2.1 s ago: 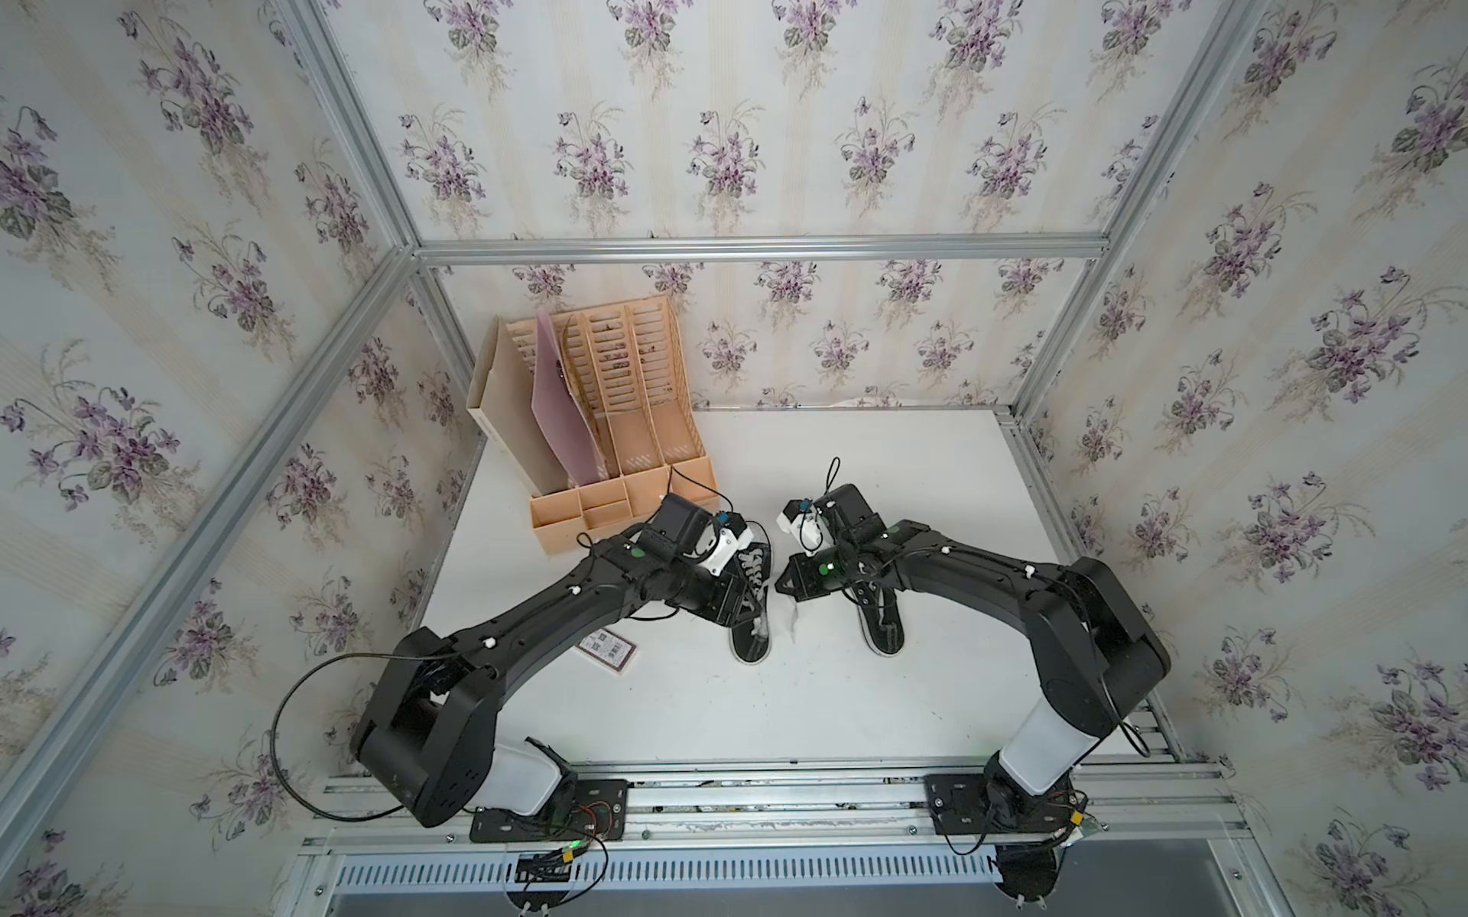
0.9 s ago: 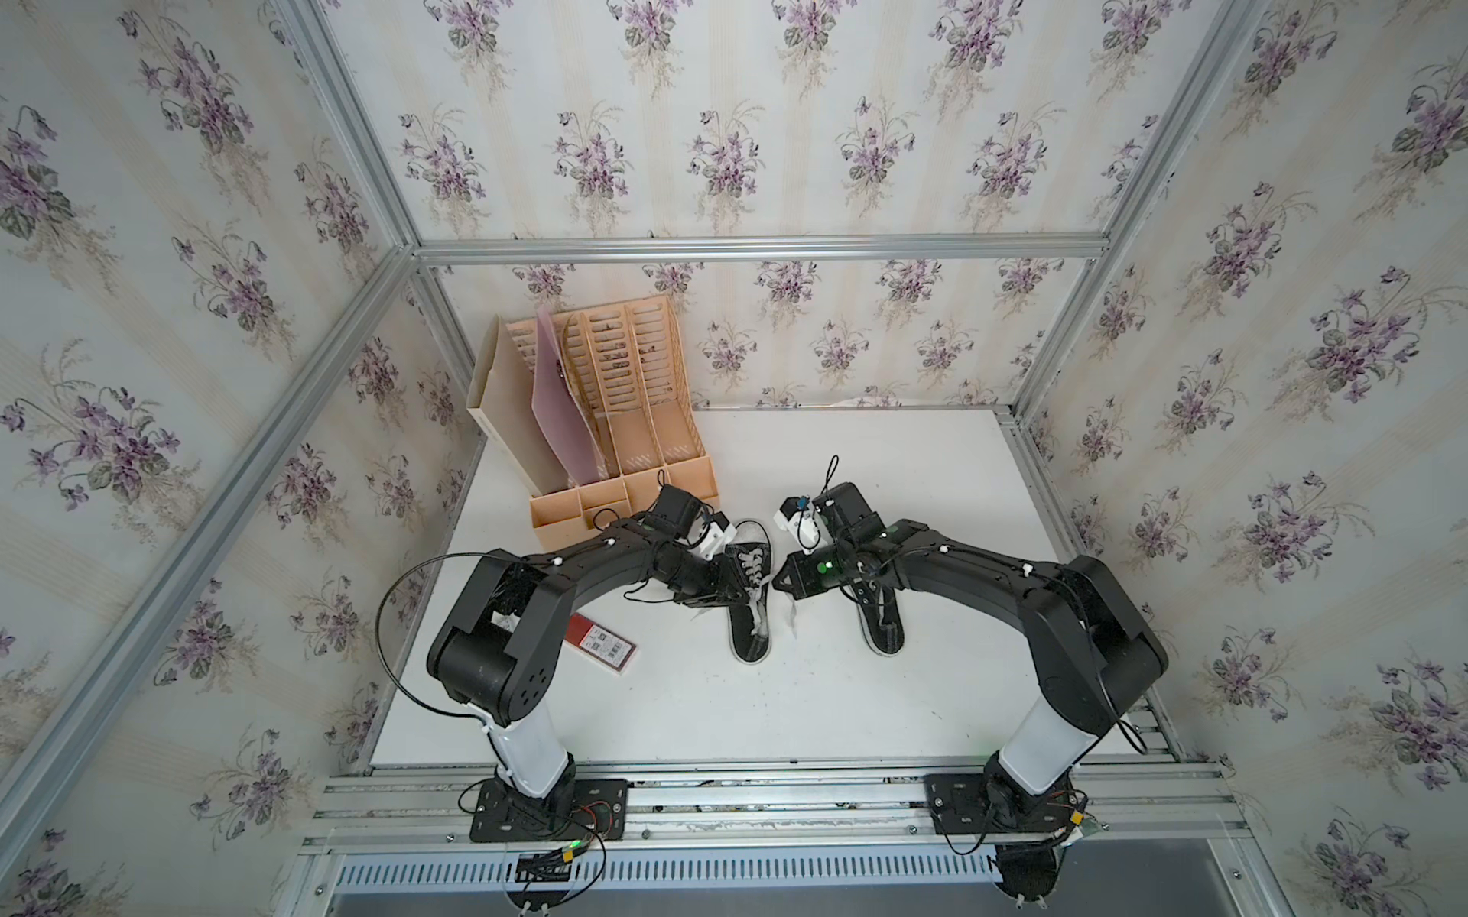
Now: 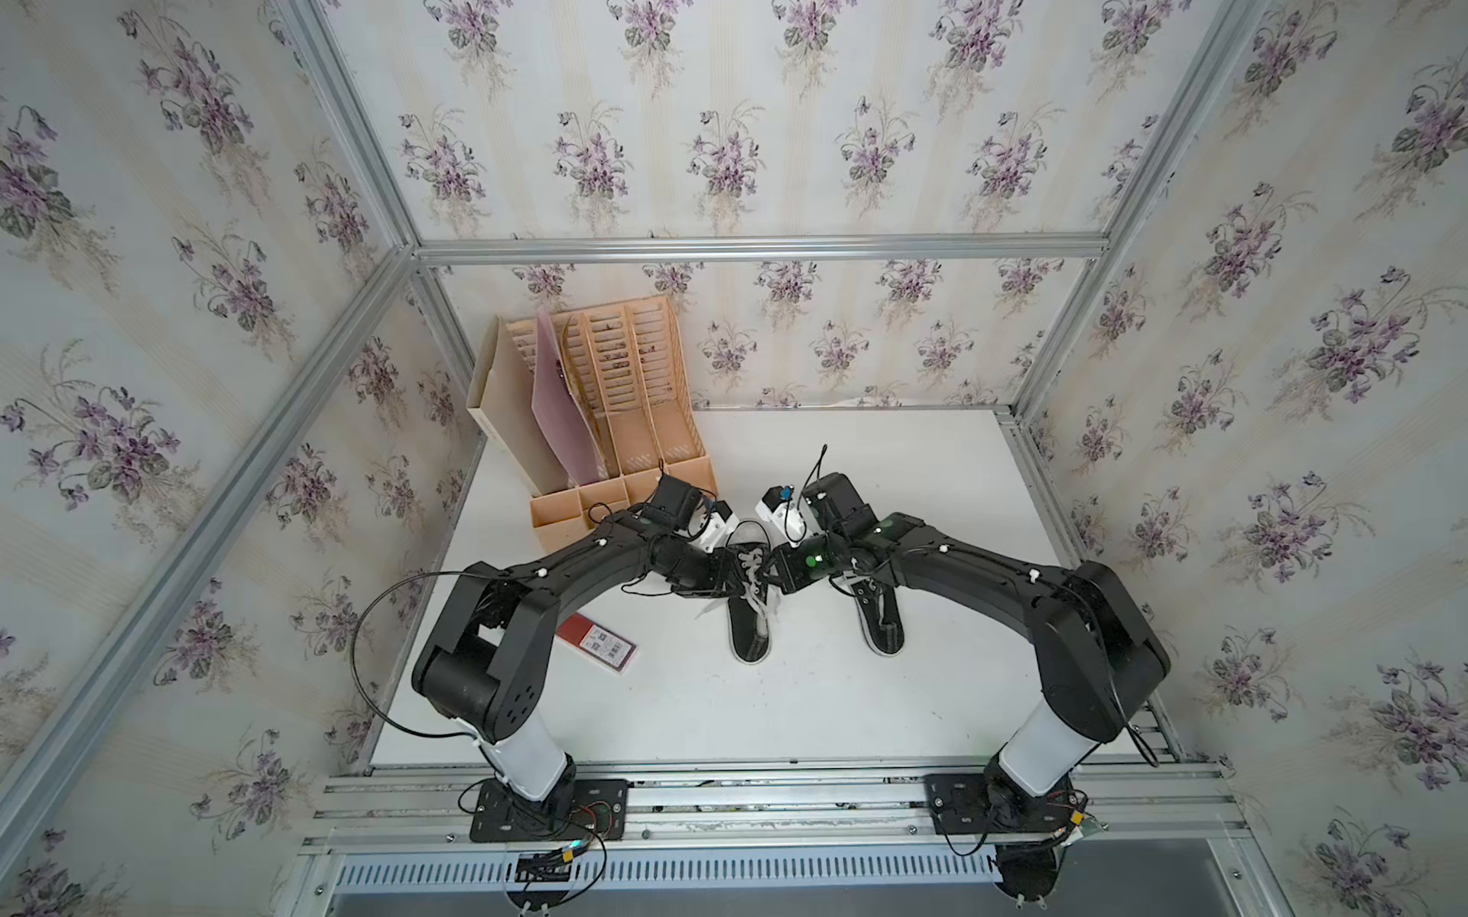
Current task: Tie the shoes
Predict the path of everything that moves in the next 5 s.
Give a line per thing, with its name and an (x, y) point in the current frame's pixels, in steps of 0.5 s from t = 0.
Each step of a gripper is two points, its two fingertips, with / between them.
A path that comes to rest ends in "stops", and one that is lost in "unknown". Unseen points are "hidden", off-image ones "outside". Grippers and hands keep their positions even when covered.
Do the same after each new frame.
robot's right gripper: (757, 576)/(758, 576) (748, 596)/(749, 596) (750, 605)/(751, 604) (748, 600)/(749, 600) (749, 595)/(749, 595) (750, 596)/(752, 596) (750, 596)/(751, 596) (750, 596)/(751, 596) (751, 597)/(752, 596) (756, 587)/(762, 585) (762, 589)/(776, 582)

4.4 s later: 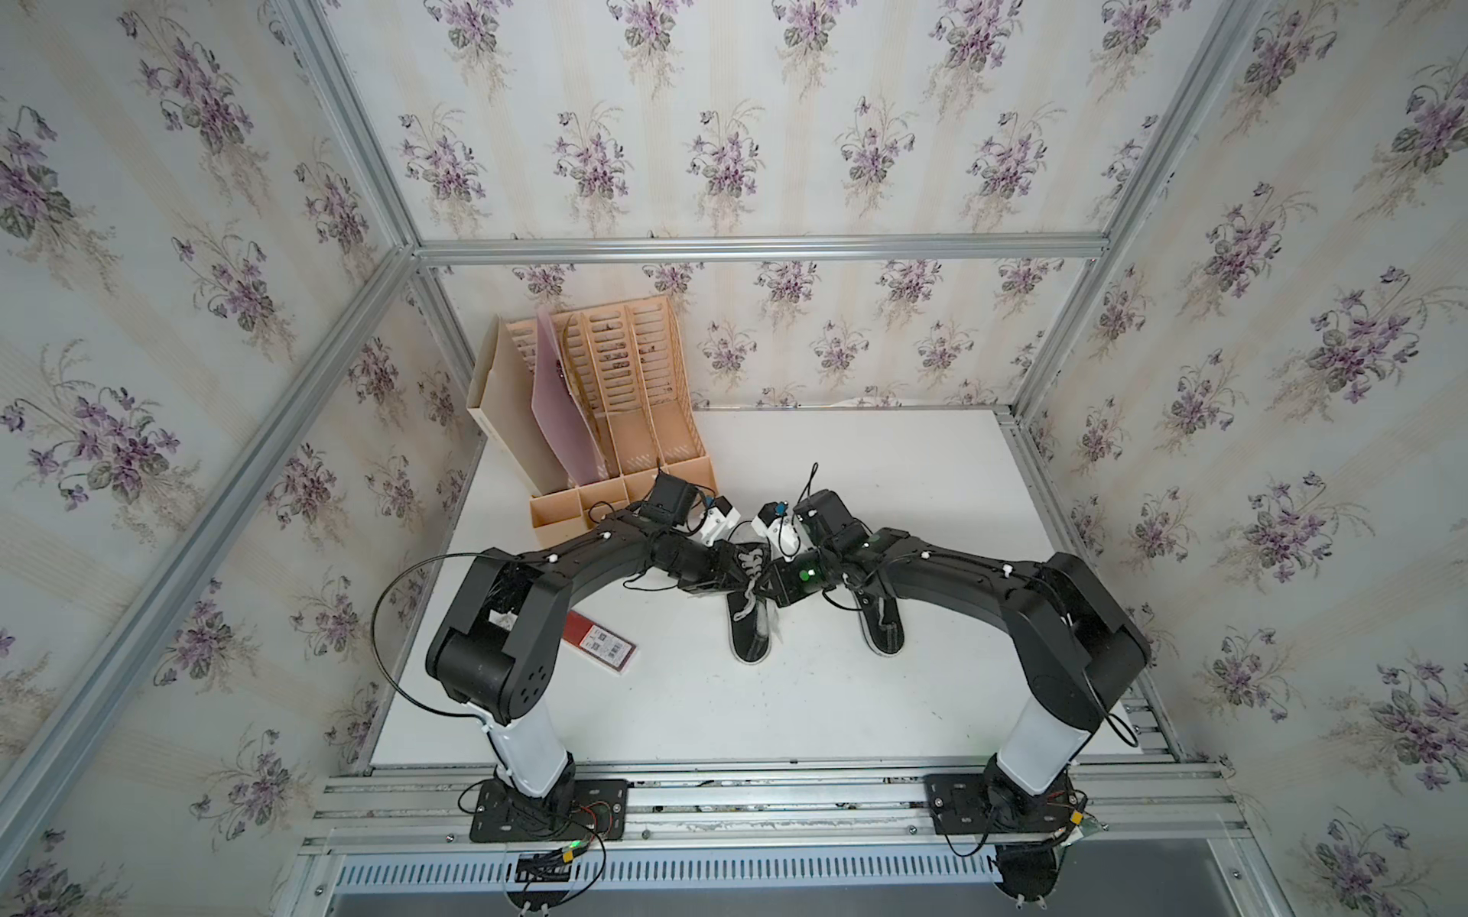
robot's right gripper: (754, 590)/(756, 589) (763, 584)/(776, 578) (748, 608)/(765, 601) (759, 601)/(761, 600) (778, 593)/(779, 592) (793, 600)/(794, 600) (792, 601)/(794, 600) (789, 600)/(791, 599) (787, 596)/(788, 595) (798, 597)/(799, 597) (803, 598)/(804, 598)

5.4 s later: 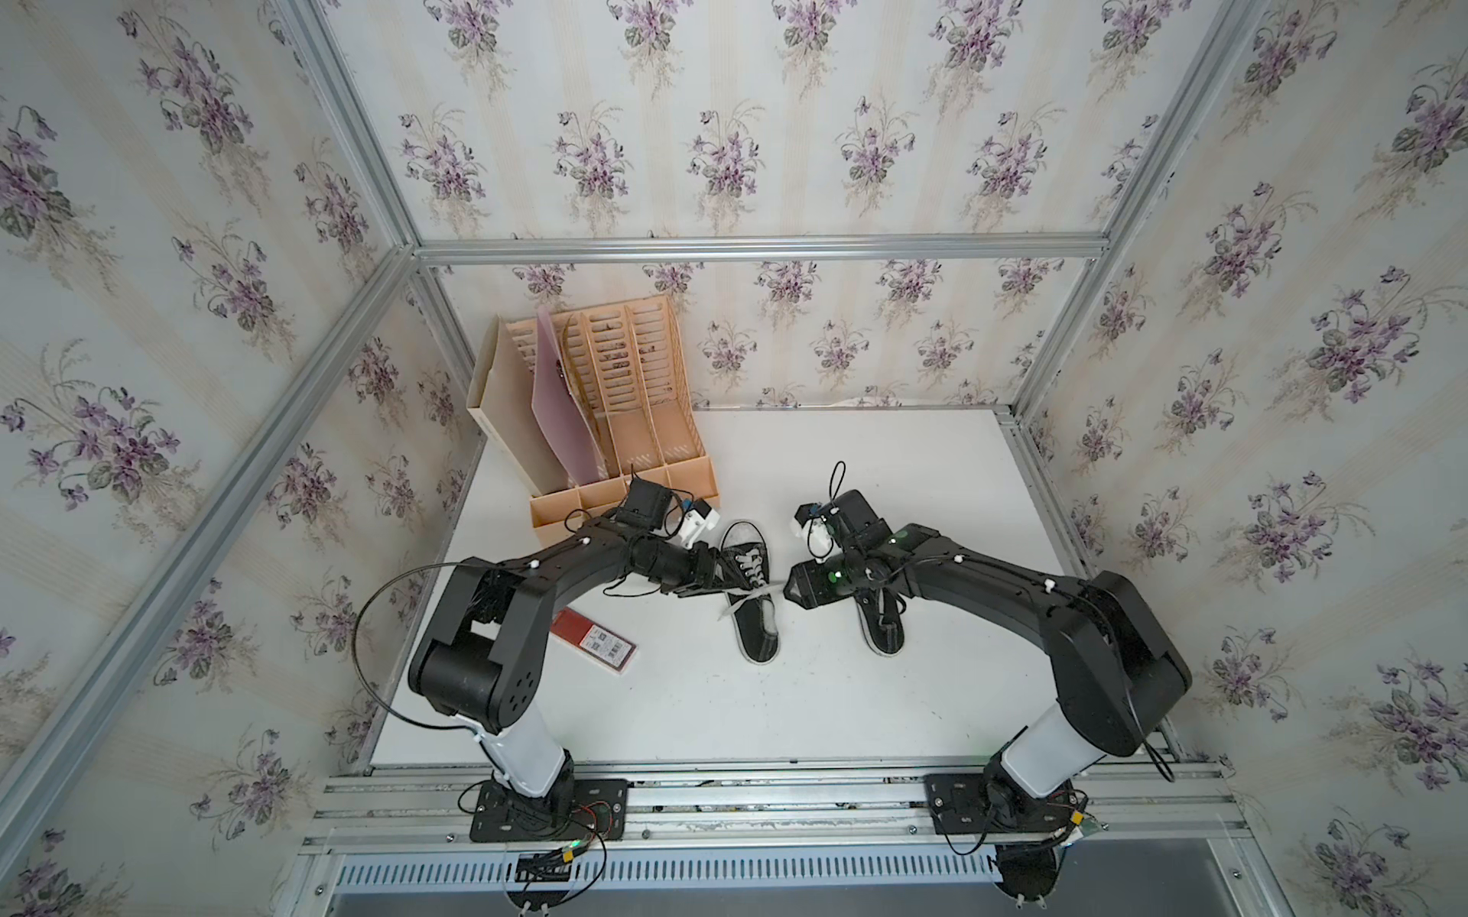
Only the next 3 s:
robot's left gripper: (726, 588)/(741, 584) (656, 544)/(692, 540) (540, 554)/(598, 539) (512, 548)/(574, 535) (528, 551)/(588, 548) (564, 548)/(617, 554) (563, 531)/(615, 536)
robot's right gripper: (785, 594)/(809, 587) (844, 508)/(893, 504) (974, 523)/(1031, 547) (950, 535)/(1008, 549) (946, 522)/(1002, 533) stops

